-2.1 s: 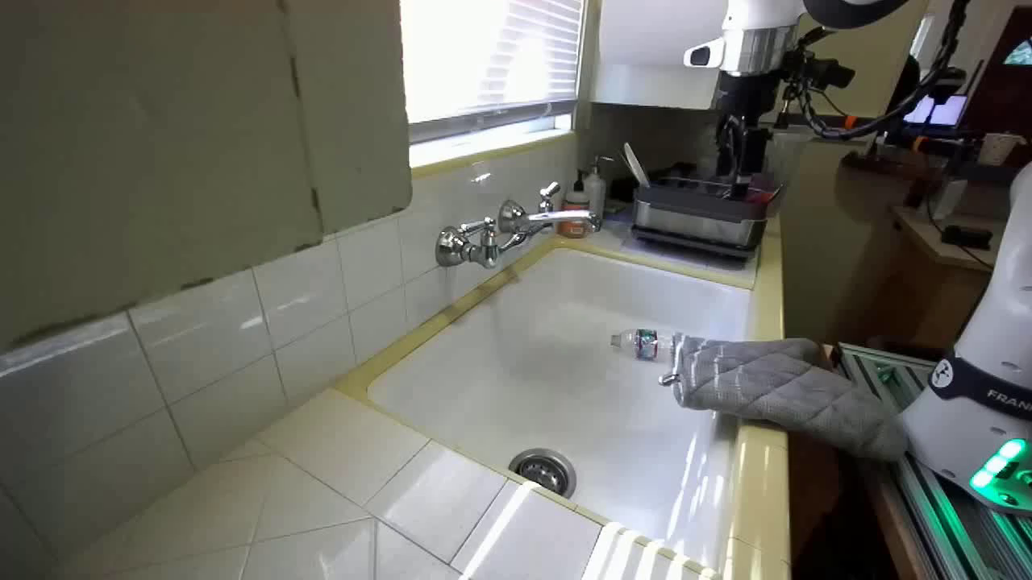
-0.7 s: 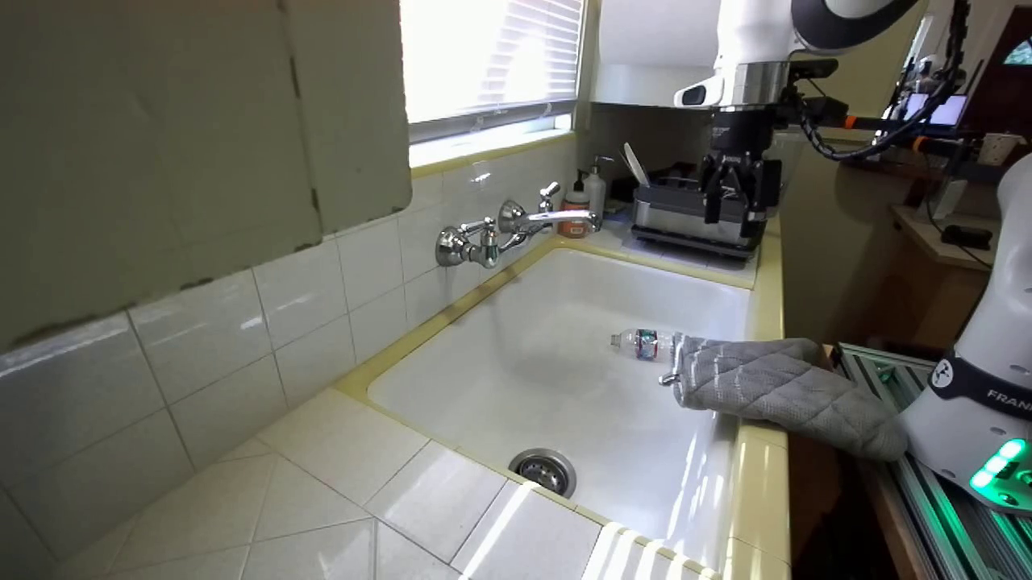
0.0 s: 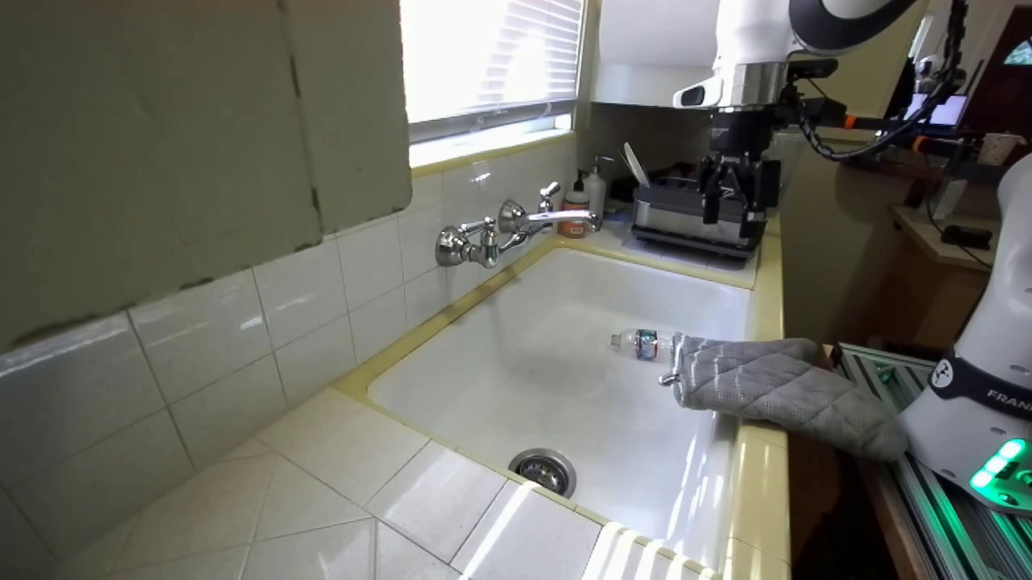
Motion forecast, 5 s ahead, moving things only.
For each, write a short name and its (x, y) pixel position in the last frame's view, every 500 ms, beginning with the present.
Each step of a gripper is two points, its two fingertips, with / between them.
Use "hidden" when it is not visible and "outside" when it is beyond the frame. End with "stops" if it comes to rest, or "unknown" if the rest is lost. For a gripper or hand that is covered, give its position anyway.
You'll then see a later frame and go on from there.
gripper: (711, 224)/(746, 238) (700, 235)/(746, 239) (701, 258)/(756, 254) (702, 275)/(756, 269) (698, 281)/(748, 276) (684, 300)/(726, 296) (676, 325)/(712, 323) (680, 345)/(712, 343) (702, 364)/(727, 353) (721, 355)/(728, 350) (703, 344)/(710, 339)

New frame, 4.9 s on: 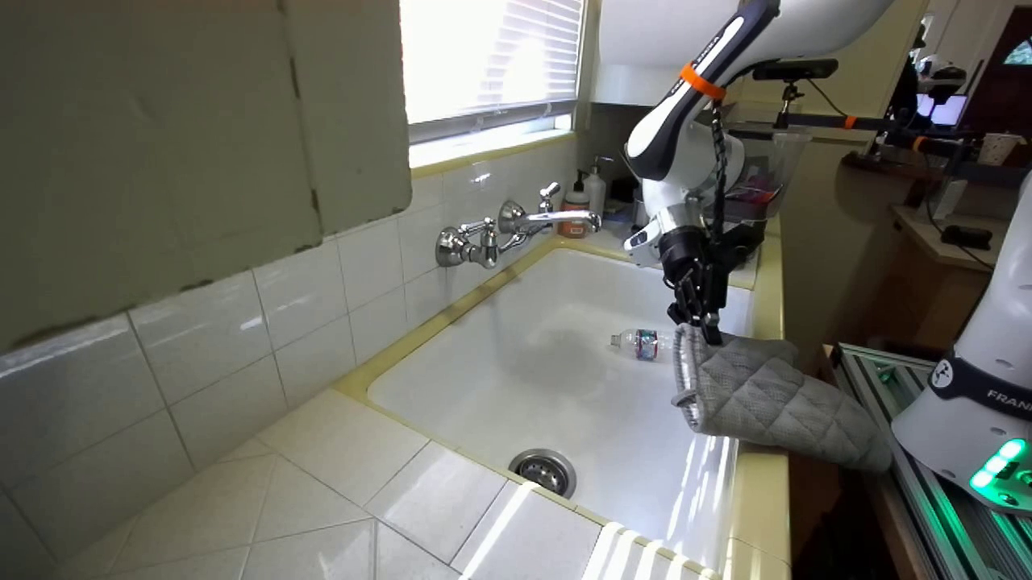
gray quilted oven mitt: (772, 396) (739, 360) (702, 313) (655, 257) (633, 185) (625, 111) (618, 72) (618, 74) (618, 74) (618, 74) (606, 64)
gripper: (710, 350)/(716, 345) (689, 311)/(697, 306) (672, 259)/(682, 254) (652, 193)/(665, 188) (638, 108)/(655, 103) outside outside stops

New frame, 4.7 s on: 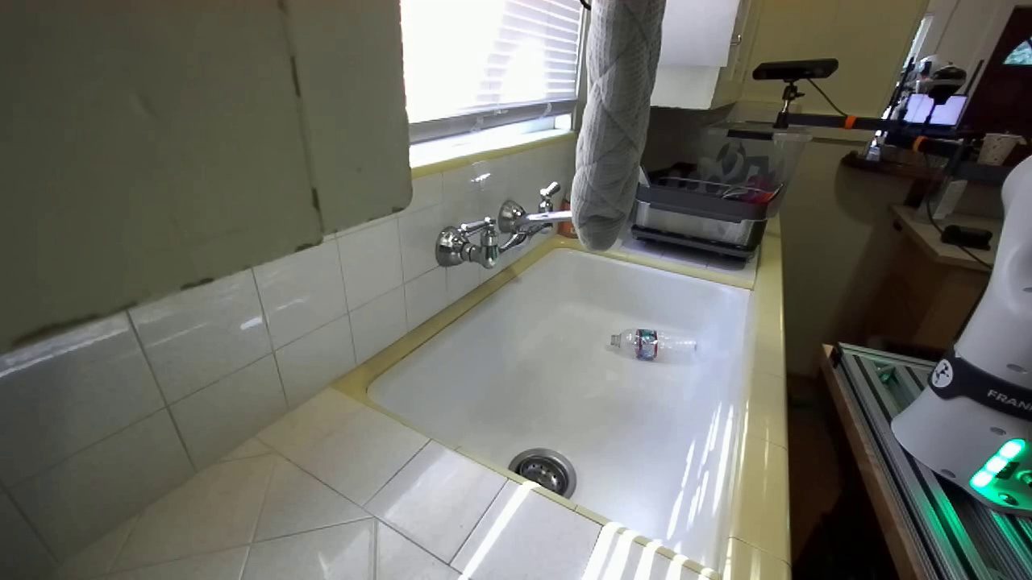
gray quilted oven mitt: (618, 74) (596, 55) (575, 35) (554, 18) (532, 13) (510, 8) (493, 5) hidden hidden hidden hidden

